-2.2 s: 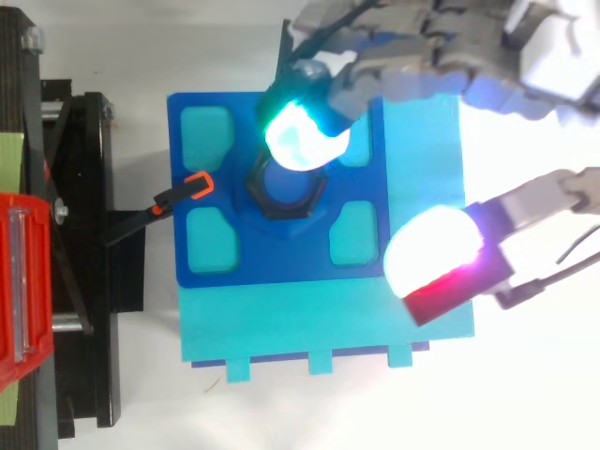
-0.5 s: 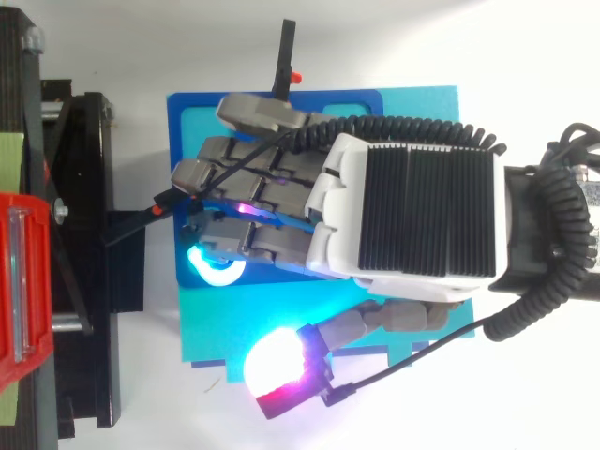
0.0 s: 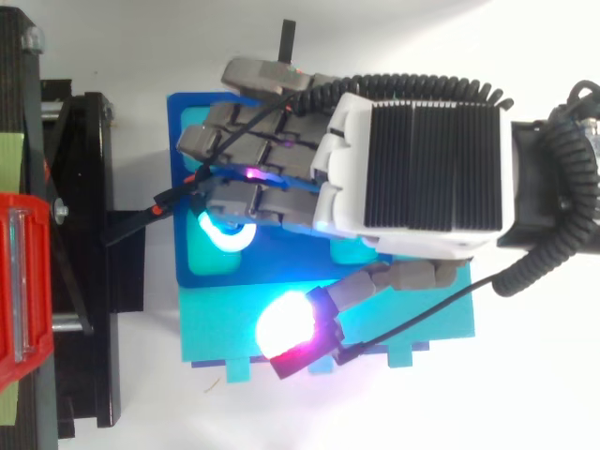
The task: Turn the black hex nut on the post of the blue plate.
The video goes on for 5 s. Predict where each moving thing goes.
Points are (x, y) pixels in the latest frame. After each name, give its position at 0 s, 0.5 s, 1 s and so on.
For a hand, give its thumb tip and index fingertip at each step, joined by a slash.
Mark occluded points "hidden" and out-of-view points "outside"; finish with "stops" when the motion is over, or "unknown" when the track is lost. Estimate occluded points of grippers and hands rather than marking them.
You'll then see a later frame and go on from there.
robot hand with glowing fingertips: (273, 340)/(230, 234) (288, 292)/(233, 200) (306, 240)/(246, 148) (286, 247)/(232, 146) (260, 298)/(206, 189) (254, 328)/(208, 220) (260, 337)/(222, 233) (275, 325)/(234, 226) (290, 283)/(236, 188) (305, 241)/(244, 152) (295, 234)/(239, 144)

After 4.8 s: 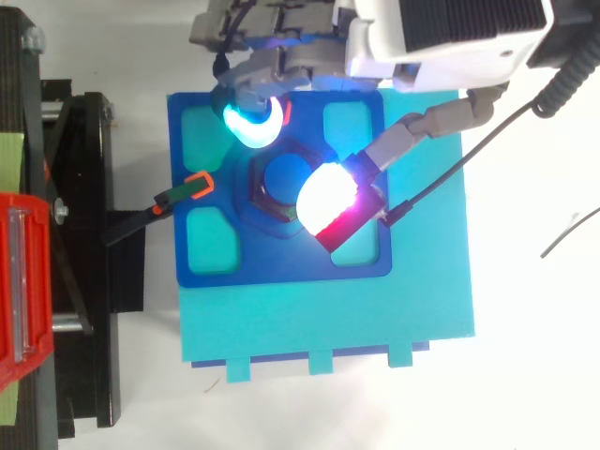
robot hand with glowing fingertips: (313, 216)/(255, 130) (269, 262)/(215, 165) (250, 329)/(203, 225) (251, 347)/(210, 244) (271, 320)/(227, 226) (287, 286)/(231, 196) (306, 243)/(240, 160) (300, 235)/(234, 149) (285, 253)/(220, 160) (262, 309)/(205, 208) (269, 325)/(218, 226)

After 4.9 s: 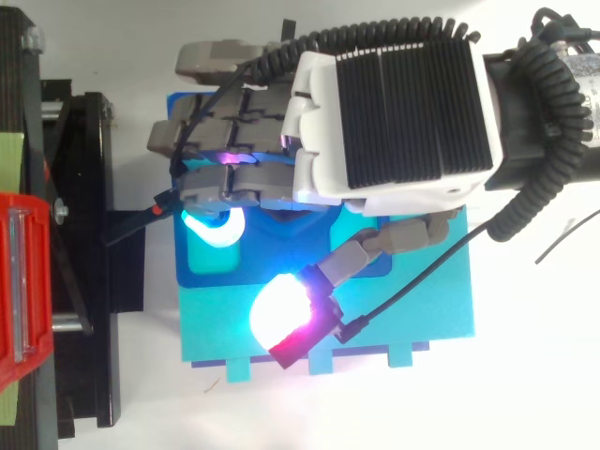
robot hand with glowing fingertips: (267, 329)/(217, 229) (278, 311)/(225, 215) (291, 290)/(233, 198) (312, 251)/(240, 166) (337, 206)/(273, 127) (302, 237)/(238, 147) (263, 286)/(202, 181) (255, 307)/(188, 204) (262, 295)/(208, 196) (272, 282)/(222, 185) (291, 244)/(237, 152)

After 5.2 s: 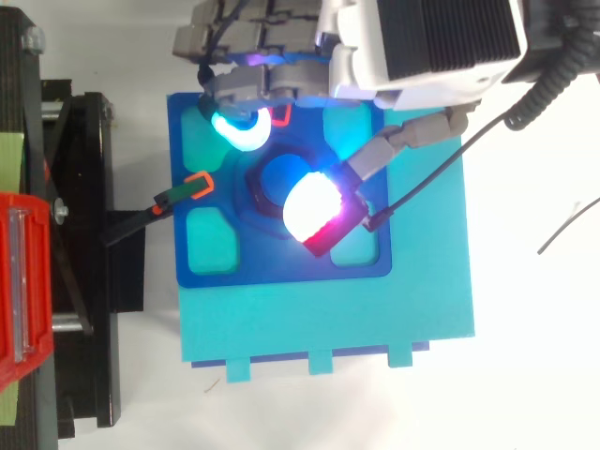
robot hand with glowing fingertips: (300, 222)/(244, 133) (289, 231)/(232, 138) (256, 290)/(197, 184) (265, 284)/(210, 182) (275, 279)/(224, 181) (291, 249)/(235, 157) (298, 249)/(236, 156) (273, 280)/(206, 177) (267, 305)/(208, 203) (275, 300)/(226, 202) (291, 264)/(231, 174)

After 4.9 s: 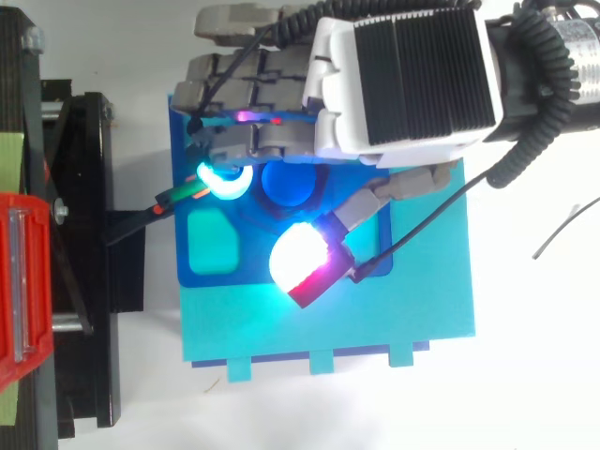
robot hand with glowing fingertips: (286, 273)/(228, 182) (305, 237)/(239, 150) (298, 247)/(234, 154) (277, 292)/(206, 189) (273, 319)/(208, 208) (281, 307)/(219, 199) (298, 274)/(231, 172) (325, 232)/(256, 135) (308, 254)/(235, 148) (275, 306)/(205, 190) (272, 329)/(208, 213)

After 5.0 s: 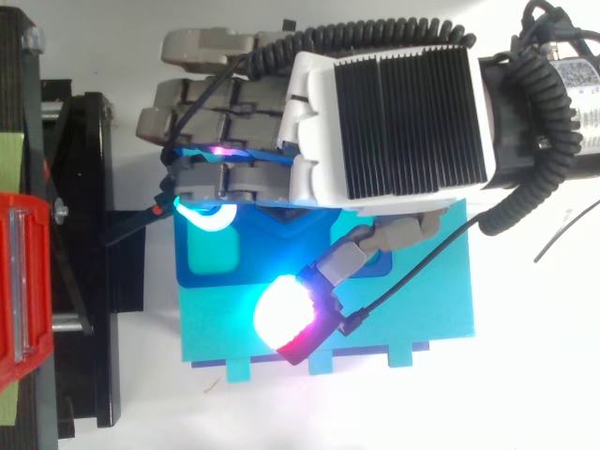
robot hand with glowing fingertips: (272, 329)/(208, 213) (285, 299)/(225, 189) (300, 273)/(232, 170) (310, 252)/(238, 151) (310, 258)/(233, 156) (297, 283)/(203, 193) (294, 287)/(198, 209) (302, 275)/(210, 200) (308, 265)/(220, 187) (310, 261)/(223, 184) (312, 257)/(224, 183)

